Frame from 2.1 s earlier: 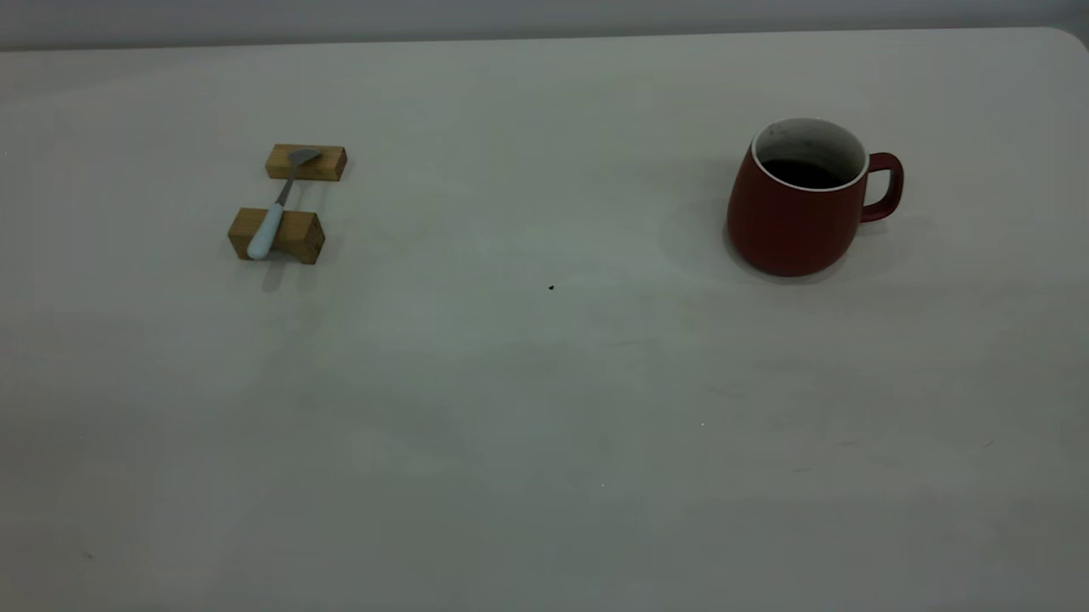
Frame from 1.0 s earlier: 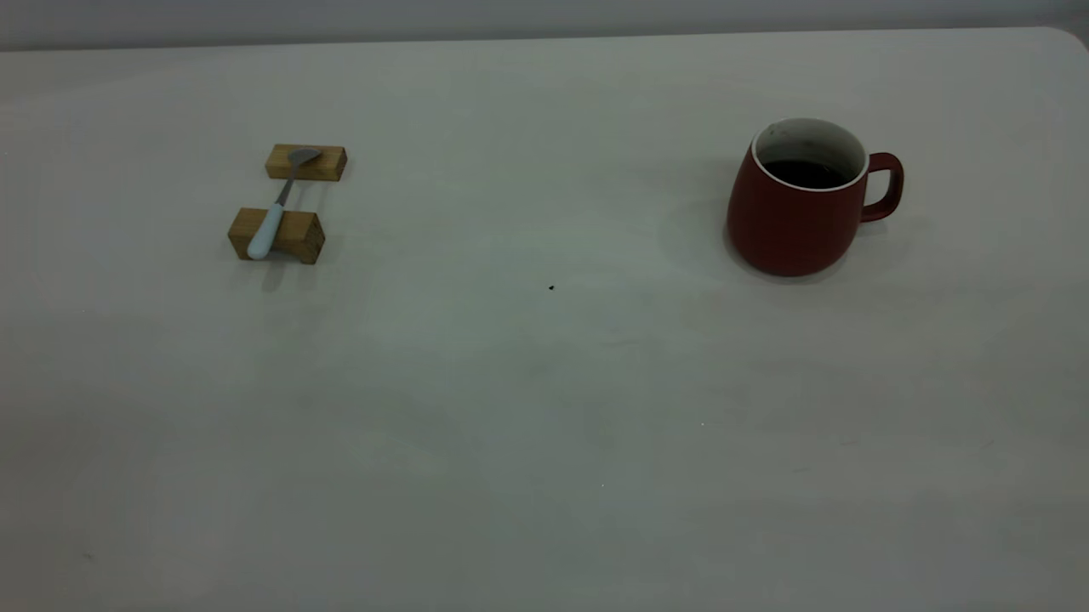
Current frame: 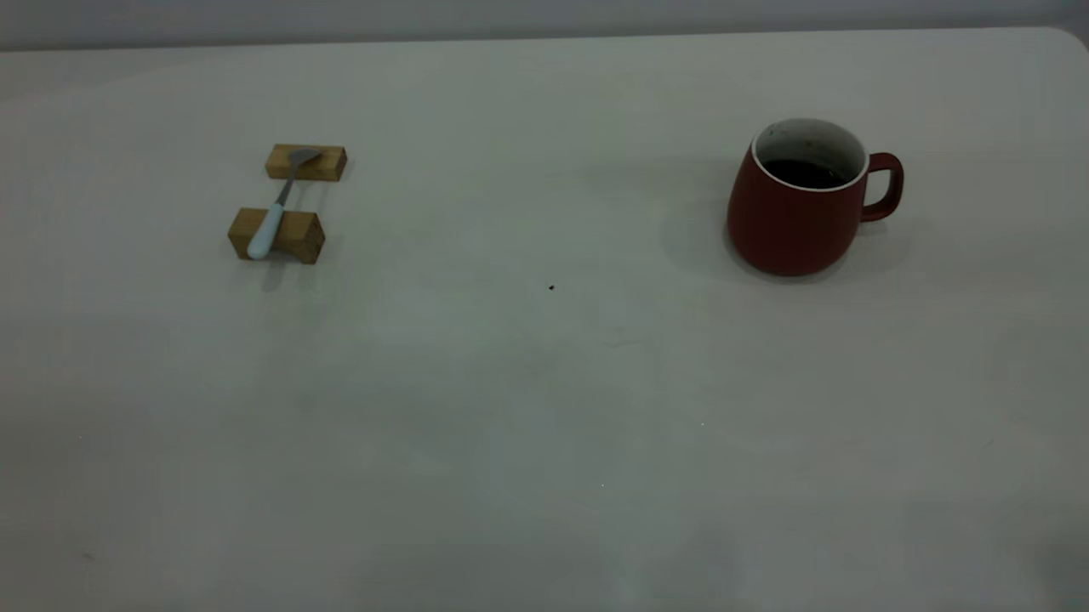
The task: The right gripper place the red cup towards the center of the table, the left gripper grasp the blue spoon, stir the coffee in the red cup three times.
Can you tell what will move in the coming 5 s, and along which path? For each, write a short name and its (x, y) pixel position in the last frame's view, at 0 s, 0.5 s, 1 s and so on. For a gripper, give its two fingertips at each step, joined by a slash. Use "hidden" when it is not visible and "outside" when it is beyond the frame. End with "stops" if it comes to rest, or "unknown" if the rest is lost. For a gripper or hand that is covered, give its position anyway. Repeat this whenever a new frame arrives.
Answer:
red cup: (803, 197) (803, 197) (803, 197) (803, 197) (803, 197) (801, 196) (791, 196) (771, 200) (683, 214) (594, 228) (575, 231)
robot's right gripper: outside outside (979, 156)/(1013, 100) (925, 204)/(936, 147) (908, 210)/(905, 152) (875, 219)/(863, 163) (864, 212)/(859, 186) (844, 214)/(842, 200) (748, 227)/(748, 212) (649, 240)/(651, 224) (638, 243)/(644, 219)

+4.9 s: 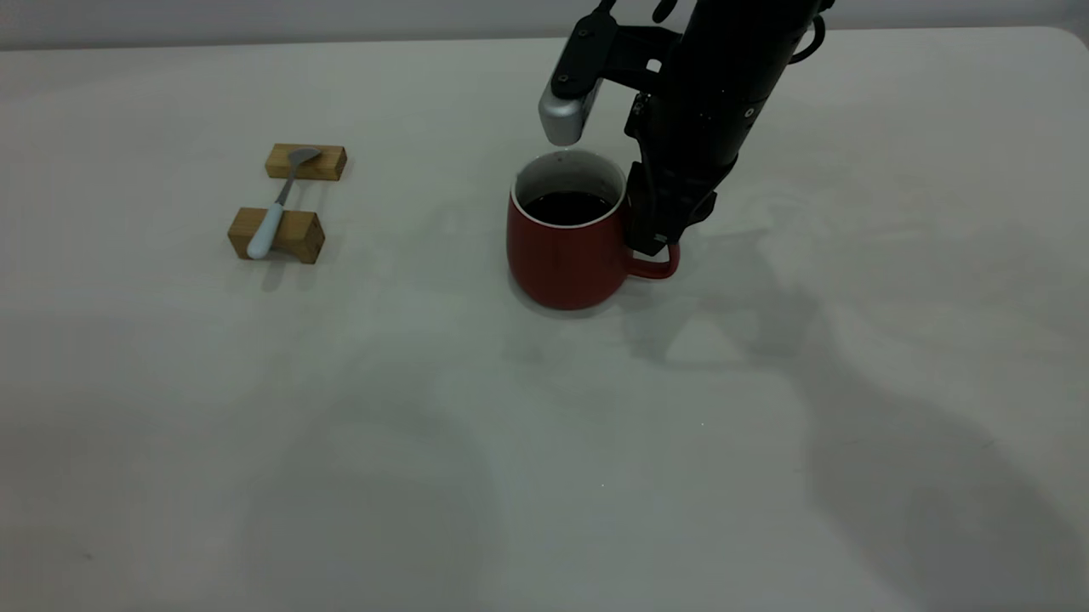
robot's left gripper: outside outside outside outside outside outside outside outside outside outside outside/(104, 97)
robot's right gripper: (640, 241)/(644, 222) (630, 225)/(651, 166) outside outside outside outside outside outside outside stops

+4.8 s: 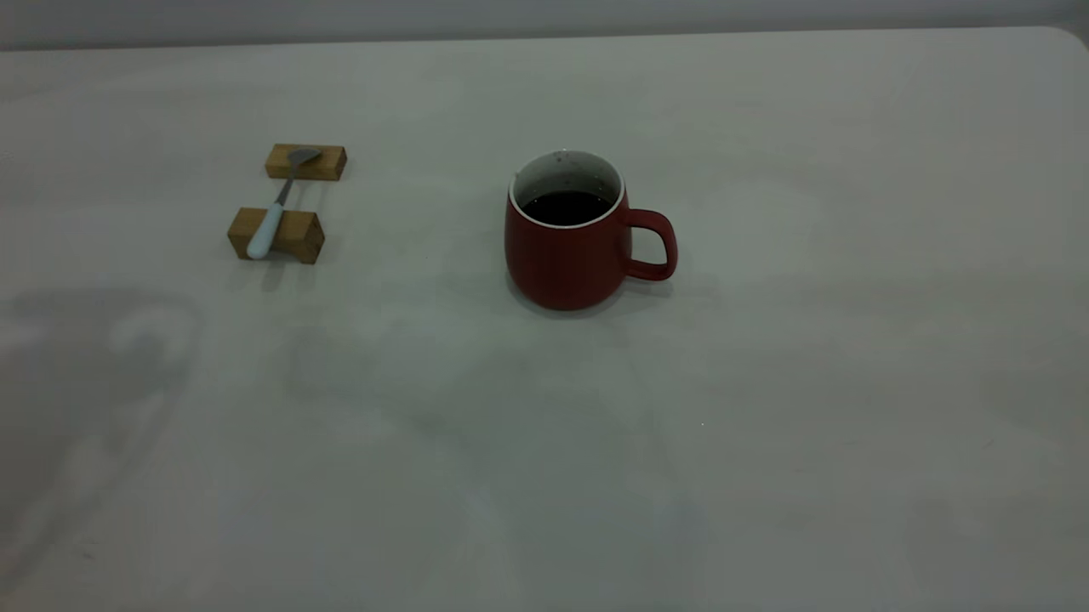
blue-handled spoon: (281, 204) (281, 204) (281, 204) (281, 204) (276, 204) (272, 126) (393, 48) (536, 66) (556, 129) (578, 161) (581, 170)
robot's left gripper: outside (106, 136)/(201, 138) (189, 227)/(270, 228) (222, 258)/(296, 257) (252, 254)/(274, 253) (250, 129)/(273, 121) outside outside (590, 78)/(587, 65) (607, 95)/(605, 81) (593, 82)/(590, 66)

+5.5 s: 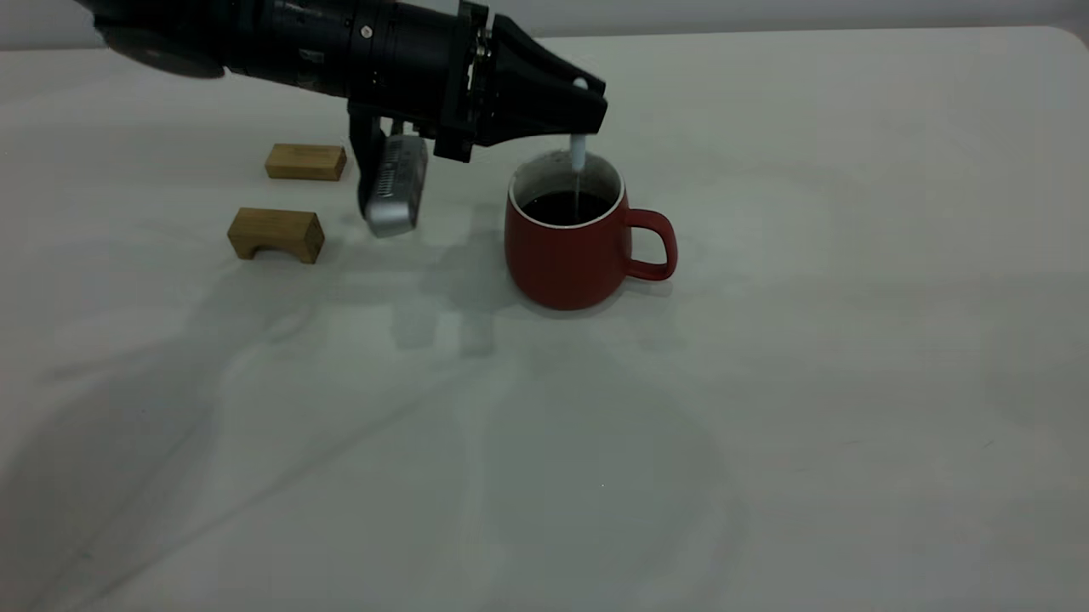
blue-handled spoon: (577, 177) (577, 156) (552, 172) (566, 187) (560, 179) (569, 204) (578, 221) stops
robot's left gripper: (599, 118)/(598, 104) (600, 93)/(599, 77) (581, 128)/(581, 112) (601, 121)/(601, 105) (588, 121)/(589, 103) (591, 145)/(592, 114) (577, 155)/(595, 93) (289, 4)/outside outside outside outside

